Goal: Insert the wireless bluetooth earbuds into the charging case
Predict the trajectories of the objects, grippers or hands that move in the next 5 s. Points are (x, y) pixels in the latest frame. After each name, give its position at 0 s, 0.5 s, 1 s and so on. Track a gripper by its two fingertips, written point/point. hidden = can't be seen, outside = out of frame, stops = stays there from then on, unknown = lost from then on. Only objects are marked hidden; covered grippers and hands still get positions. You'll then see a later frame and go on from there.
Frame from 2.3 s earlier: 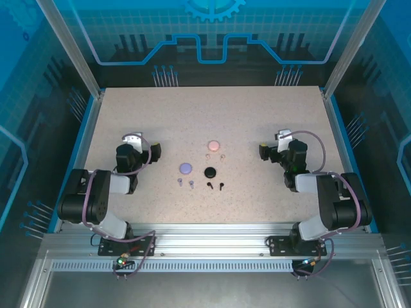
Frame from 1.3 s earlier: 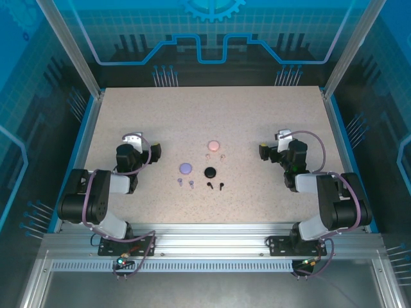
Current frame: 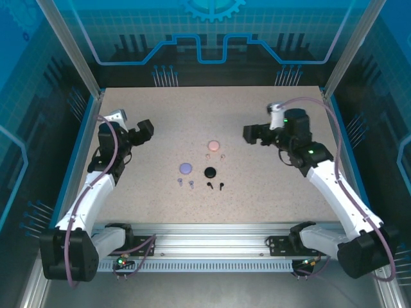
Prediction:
black round charging case: (210, 173) (210, 173) (210, 173) (210, 173) (210, 173) (210, 173) hidden (218, 143) (217, 142) stops
robot's left gripper: (128, 130)/(148, 123) (142, 143)/(158, 132) (143, 145)/(159, 132) (145, 146)/(160, 134) (146, 145)/(162, 134) (149, 146)/(164, 134) (164, 148)/(178, 138) (188, 148)/(199, 144) (205, 150)/(211, 149) (210, 145)/(215, 144) (212, 142)/(215, 141)
robot's right gripper: (246, 128)/(267, 125) (207, 166)/(226, 162) (202, 172)/(218, 170) (205, 174)/(220, 172) (204, 173)/(217, 172) (205, 172)/(215, 172) (212, 152)/(222, 154) (218, 135)/(225, 142) (216, 134)/(223, 142) stops

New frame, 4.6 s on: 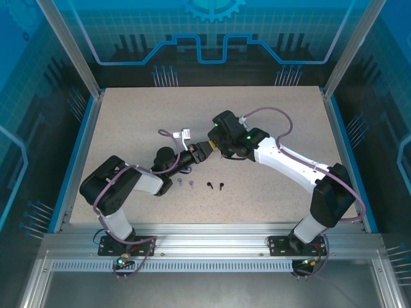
black round charging case: (215, 141) (215, 141) (215, 138) (215, 135) (217, 134) (218, 135) (218, 134) (218, 133) stops
robot's left gripper: (210, 144)/(215, 143) (213, 141)/(216, 141) (215, 141)/(216, 141) (213, 140)/(214, 140) (216, 135)/(217, 135) (217, 137)/(218, 137) (216, 136)/(217, 137) (217, 132)/(217, 133) stops
robot's right gripper: (214, 135)/(220, 143) (213, 134)/(220, 142) (212, 132)/(222, 144) (229, 119)/(243, 130) (225, 130)/(237, 127) (221, 135)/(231, 131) (232, 135)/(241, 134) (231, 137)/(237, 137) (229, 135)/(234, 135) (226, 136)/(231, 136) (229, 132)/(233, 132)

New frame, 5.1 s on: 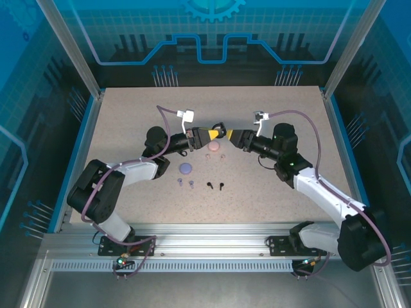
black round charging case: (219, 131) (219, 131) (219, 131) (219, 131) (219, 131) (218, 129) (222, 121) (229, 113) (223, 114) (213, 116) (208, 117)
robot's left gripper: (217, 132)/(217, 133) (217, 132)/(217, 133) (217, 133)/(217, 133) (217, 132)/(217, 133) (218, 133)/(218, 133) (217, 132)/(218, 133) (207, 126)/(210, 128) (201, 106)/(209, 113) (200, 110)/(207, 116) (205, 116)/(209, 120) (206, 119)/(209, 122)
robot's right gripper: (228, 132)/(232, 132) (224, 131)/(228, 132) (223, 130)/(225, 130) (225, 131)/(227, 132) (224, 132)/(227, 132) (225, 132)/(225, 132) (230, 121)/(230, 121) (238, 111)/(238, 111) (232, 114)/(232, 114) (218, 113)/(218, 113) (213, 114)/(213, 114)

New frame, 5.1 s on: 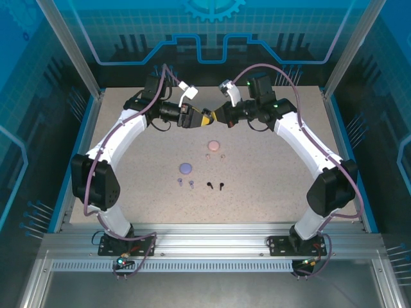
black round charging case: (207, 117) (207, 117) (206, 121) (195, 120) (182, 119) (171, 117) (171, 117) (170, 117) (171, 117) (174, 119) (178, 121)
robot's left gripper: (206, 119)/(209, 122) (207, 121)/(208, 122) (207, 122)/(208, 123) (194, 125)/(196, 126) (181, 124)/(184, 125) (172, 120)/(175, 121) (171, 119)/(174, 121) (171, 119)/(175, 121) (172, 120)/(176, 121) (173, 121)/(177, 122) (177, 122)/(180, 124)
robot's right gripper: (213, 115)/(213, 115) (212, 115)/(212, 115) (211, 115)/(217, 111) (217, 148)/(228, 142) (208, 182)/(220, 177) (203, 180)/(213, 176) (206, 184)/(214, 180) (207, 185)/(214, 182) (206, 185)/(212, 182) (207, 184)/(210, 183) (208, 176)/(210, 176)

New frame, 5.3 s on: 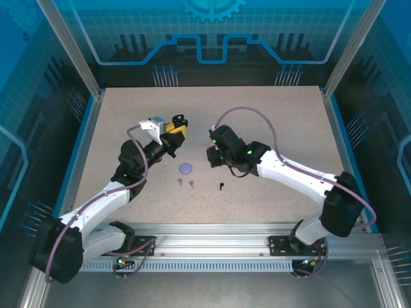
black round charging case: (180, 123) (192, 126) (201, 129) (202, 129) (202, 129) (202, 129) (202, 128) (200, 128) (193, 129) (191, 130) (190, 130)
black earbud: hidden hidden hidden hidden hidden hidden hidden (200, 131) (193, 132) (190, 133) (189, 133)
robot's left gripper: (181, 125)/(184, 127) (194, 127)/(197, 130) (203, 130)/(206, 135) (205, 131)/(207, 135) (205, 131)/(207, 135) (204, 131)/(207, 135) (204, 130)/(207, 135) (201, 131)/(204, 135) (194, 131)/(197, 136) stops
robot's right gripper: (211, 154)/(214, 153) (218, 121)/(221, 120) (208, 120)/(210, 119) (204, 123)/(206, 121) (202, 125)/(203, 123) (201, 128)/(203, 127) (195, 132)/(206, 123) (227, 122)/(244, 118) (225, 167)/(241, 168) (220, 183)/(230, 184) (219, 183)/(227, 184)

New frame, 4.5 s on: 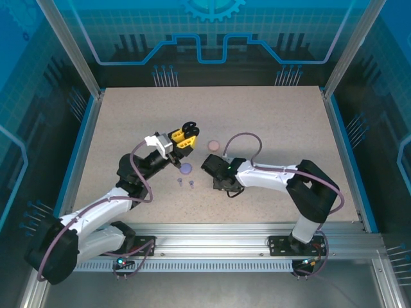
black round charging case: (191, 130) (190, 130) (190, 130) (191, 130) (191, 130) (191, 130) (191, 132) (198, 135) stops
black earbud: (190, 133) (189, 133) (189, 133) (190, 133) (190, 133) (190, 133) (191, 135) (197, 137) (198, 137) (198, 137) hidden
robot's left gripper: (192, 132)/(195, 136) (191, 132)/(195, 137) (191, 132)/(195, 137) (192, 132)/(195, 137) (192, 133)/(195, 137) (192, 132)/(195, 137) (193, 133)/(196, 138) (199, 138)/(201, 142) stops
robot's right gripper: (221, 183)/(230, 184) (219, 183)/(227, 184) (220, 184)/(227, 185) (220, 183)/(226, 184) (221, 184)/(224, 184) (222, 181)/(224, 181) (222, 149)/(225, 149) (218, 116)/(221, 116) (206, 122)/(209, 121) (203, 129)/(205, 128) (201, 129)/(203, 128)

